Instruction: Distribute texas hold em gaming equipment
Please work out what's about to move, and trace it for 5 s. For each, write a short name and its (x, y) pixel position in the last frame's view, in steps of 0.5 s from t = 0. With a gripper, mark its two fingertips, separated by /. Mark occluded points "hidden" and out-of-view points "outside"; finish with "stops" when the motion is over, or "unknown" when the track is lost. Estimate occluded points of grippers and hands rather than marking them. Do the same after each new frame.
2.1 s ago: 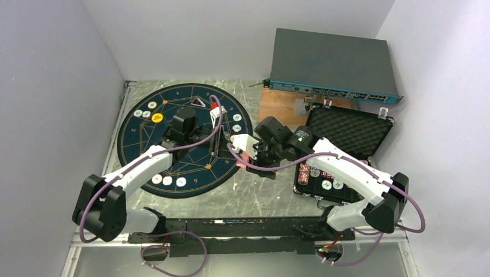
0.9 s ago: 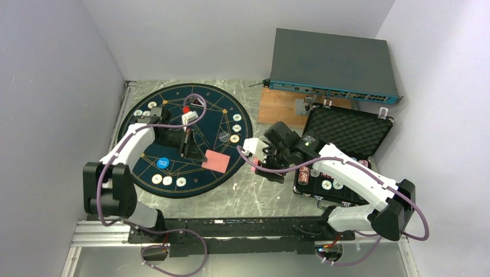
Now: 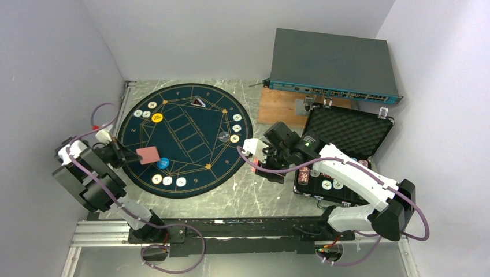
red-backed playing card: (148, 155) (143, 164) (144, 165) hidden hidden hidden hidden hidden hidden hidden hidden
red-backed playing card: hidden hidden hidden hidden hidden hidden hidden (247, 160) (245, 159) (244, 159) (222, 144)
robot's left gripper: (142, 157)/(142, 157) (136, 167)/(136, 167) (124, 170)/(138, 162) (208, 145)/(215, 149) (241, 155)/(244, 158) (243, 159)/(246, 159) (239, 156)/(242, 159) (243, 158)/(245, 159) (239, 155)/(241, 157) (244, 156)/(244, 156) (223, 148)/(223, 148)
robot's right gripper: (270, 179)/(273, 163) (270, 179)/(273, 163) (269, 179)/(272, 163) (263, 179)/(266, 163) (261, 179)/(263, 163) (260, 177)/(263, 161) (260, 177)/(263, 161) stops

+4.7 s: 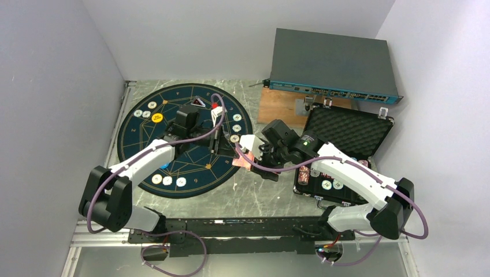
red-backed playing card: (243, 158) (203, 130) (153, 123) (140, 125) stops
robot's left gripper: (239, 155)/(239, 155) (195, 129)/(195, 129) (149, 121)/(149, 121) (134, 127)/(134, 127) (119, 121)/(135, 124) (186, 118)/(197, 123) (239, 155)/(242, 156) (245, 159)/(249, 161) (238, 156)/(241, 157) (246, 156)/(249, 158) (240, 155)/(242, 156)

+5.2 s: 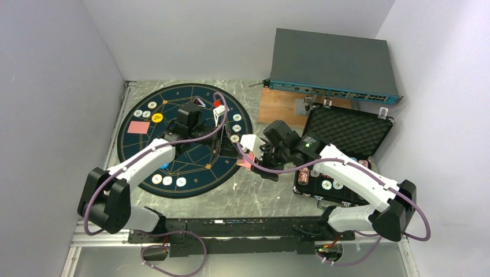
red-backed playing card: (245, 160) (238, 156) (230, 158) stops
red-backed playing card: hidden hidden hidden hidden hidden hidden hidden (247, 161) (242, 158) (236, 154) (223, 149)
robot's left gripper: (240, 153)/(243, 156) (241, 153)/(241, 153) (224, 156)/(224, 156) (225, 155)/(225, 155) (220, 152)/(229, 151) (216, 144)/(225, 145) (243, 159)/(245, 162) (245, 157)/(248, 159) (235, 152)/(239, 156) (245, 158)/(247, 159) (220, 148)/(220, 148)

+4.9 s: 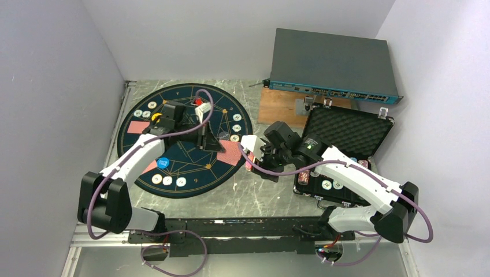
red-backed playing card: (230, 150) (174, 148) (144, 162) (143, 166) (143, 166) (143, 166) hidden hidden hidden (143, 166) (143, 166)
red-backed playing card: hidden hidden hidden hidden hidden hidden (246, 161) (245, 161) (243, 161) (214, 145) (164, 135)
robot's left gripper: (224, 150)/(224, 150) (158, 147)/(158, 147) (138, 163)/(138, 163) (118, 172)/(134, 163) (185, 143)/(194, 142) (235, 153)/(238, 154) (247, 157)/(250, 158) (234, 153)/(238, 153) (242, 157)/(245, 158) (216, 146)/(216, 146) (154, 131)/(154, 131)

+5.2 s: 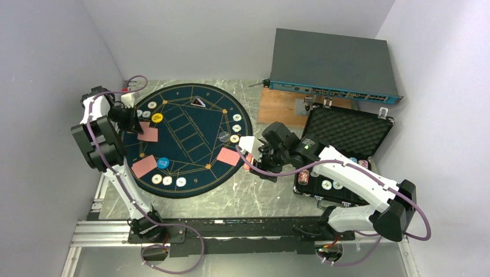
red-backed playing card: (148, 134) (137, 128) stops
red-backed playing card: hidden hidden hidden hidden hidden (242, 159) (243, 159) (232, 157) (225, 156) stops
robot's left gripper: (144, 132)/(144, 132) (126, 125)/(133, 126) (130, 113)/(145, 115) (229, 157)/(234, 158) (244, 156)/(248, 158) (235, 153)/(239, 154) (242, 158)/(244, 159) (221, 149)/(221, 149) (227, 157)/(227, 157) (222, 160)/(225, 160) (207, 150)/(221, 149)

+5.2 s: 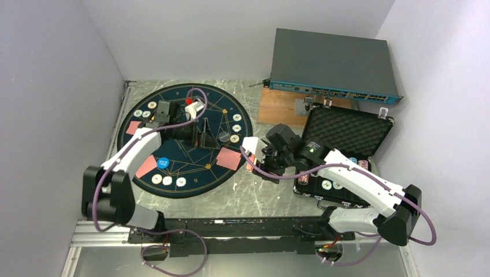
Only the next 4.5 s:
red-backed playing card: hidden hidden hidden (240, 157) (233, 155) hidden hidden (172, 96) (175, 111) (175, 111)
robot's left gripper: (208, 146)/(220, 147) (234, 153)/(239, 156) (244, 157)/(247, 159) (231, 151)/(236, 153) (237, 153)/(238, 154) (203, 137)/(203, 137) (166, 94)/(166, 94) (168, 96)/(168, 96) (171, 114)/(170, 115) (169, 105)/(165, 124)

